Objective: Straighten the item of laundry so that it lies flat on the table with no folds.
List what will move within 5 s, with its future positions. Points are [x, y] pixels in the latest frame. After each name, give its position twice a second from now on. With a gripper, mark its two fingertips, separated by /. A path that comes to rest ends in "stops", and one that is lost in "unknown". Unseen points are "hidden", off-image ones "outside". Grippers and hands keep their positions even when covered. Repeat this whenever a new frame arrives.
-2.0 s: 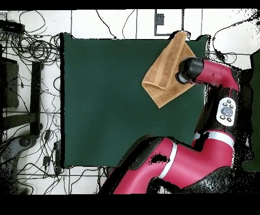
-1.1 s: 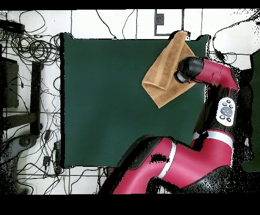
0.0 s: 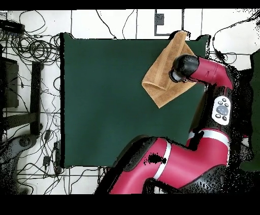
orange towel: [171, 72] [171, 72] [171, 72] [171, 72] [171, 72] [171, 70] [170, 66] [168, 58] [166, 55] stops
gripper: [180, 72]/[185, 77] [180, 72]/[185, 77] [179, 72]/[184, 78] [178, 71]/[183, 77] [178, 71]/[183, 77] [177, 69]/[182, 75] [177, 64]/[181, 70] [175, 54]/[179, 60] [172, 46]/[175, 53] [168, 47]/[171, 54] [168, 58]/[170, 66]

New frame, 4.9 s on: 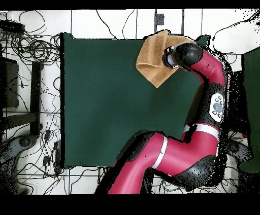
gripper: [168, 55]/[170, 62] [169, 63]/[171, 70] [171, 64]/[173, 71] [172, 66]/[174, 73] [175, 74]/[177, 82] [175, 78]/[178, 86] [176, 78]/[178, 85] [176, 78]/[179, 85] [173, 81]/[176, 88] stops

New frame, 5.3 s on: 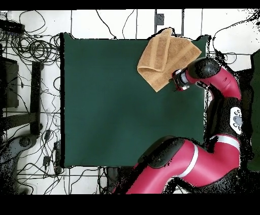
gripper: [171, 82]/[174, 89] [171, 82]/[174, 89] [168, 85]/[171, 92] [169, 84]/[172, 90] [181, 71]/[186, 77] [181, 70]/[186, 76] [181, 70]/[186, 76] [181, 70]/[184, 77] [172, 73]/[176, 79] [165, 80]/[169, 86] [165, 80]/[169, 86]

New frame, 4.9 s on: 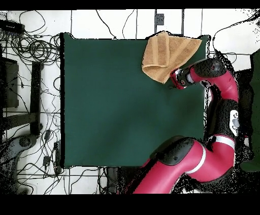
gripper: [165, 80]/[169, 86] [166, 80]/[169, 87] [172, 85]/[176, 91] [178, 87]/[181, 93] [177, 82]/[180, 89] [177, 82]/[180, 89] [177, 82]/[180, 89] [176, 81]/[179, 88] [176, 81]/[179, 88] [176, 78]/[177, 85] [171, 62]/[169, 70]

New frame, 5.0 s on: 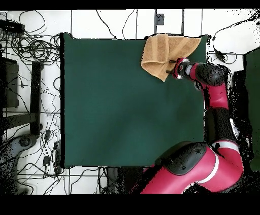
gripper: [171, 62]/[169, 70] [167, 58]/[164, 66] [149, 79]/[150, 87] [146, 92]/[149, 99] [147, 91]/[150, 98] [148, 90]/[151, 96] [150, 87]/[153, 94] [154, 83]/[156, 90] [159, 74]/[161, 81] [163, 68]/[165, 76] [165, 70]/[167, 77]

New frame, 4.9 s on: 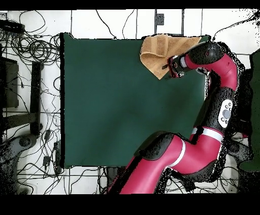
gripper: [164, 68]/[166, 76] [166, 72]/[169, 80] [171, 81]/[174, 88] [173, 77]/[175, 85] [174, 72]/[177, 79] [182, 56]/[184, 64] [192, 39]/[193, 47] [191, 34]/[192, 42] [185, 29]/[184, 38] [176, 23]/[174, 32] [170, 21]/[169, 30]

